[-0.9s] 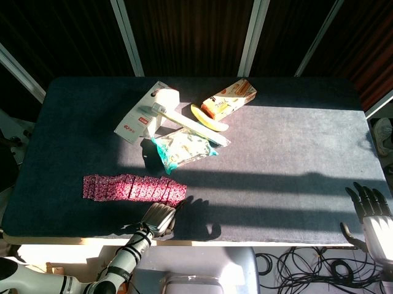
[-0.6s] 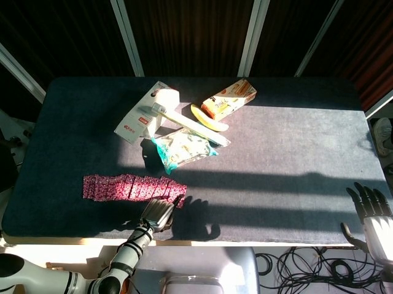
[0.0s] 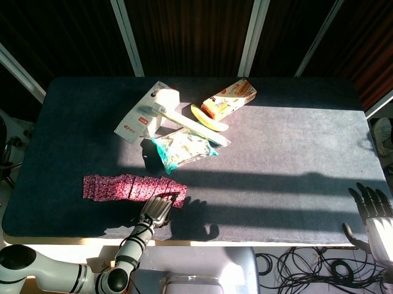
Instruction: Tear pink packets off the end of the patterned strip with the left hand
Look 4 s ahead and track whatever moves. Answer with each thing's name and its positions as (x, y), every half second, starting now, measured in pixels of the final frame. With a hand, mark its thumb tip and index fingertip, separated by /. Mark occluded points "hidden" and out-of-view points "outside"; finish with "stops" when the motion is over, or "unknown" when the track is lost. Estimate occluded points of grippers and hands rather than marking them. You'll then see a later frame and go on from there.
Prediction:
pink patterned packet: (177, 196) (176, 200) (176, 215) (171, 223) (170, 225) stops
pink patterned packet: (173, 194) (173, 194) (173, 194) (173, 194) (173, 194) (176, 195) (189, 207) stops
left robot hand: (167, 221)/(177, 194) (166, 225)/(177, 198) (169, 235)/(178, 214) (162, 233)/(176, 206) (155, 224)/(166, 196) (158, 228)/(172, 200) (170, 236)/(185, 211) (171, 238)/(188, 213) (147, 219)/(160, 192)
right robot hand: (344, 224)/(349, 189) (344, 224)/(349, 189) (344, 224)/(349, 189) (343, 224)/(348, 189) (344, 224)/(349, 189) (345, 224)/(350, 189) (346, 224)/(352, 188) (349, 223)/(356, 188) (350, 223)/(357, 188)

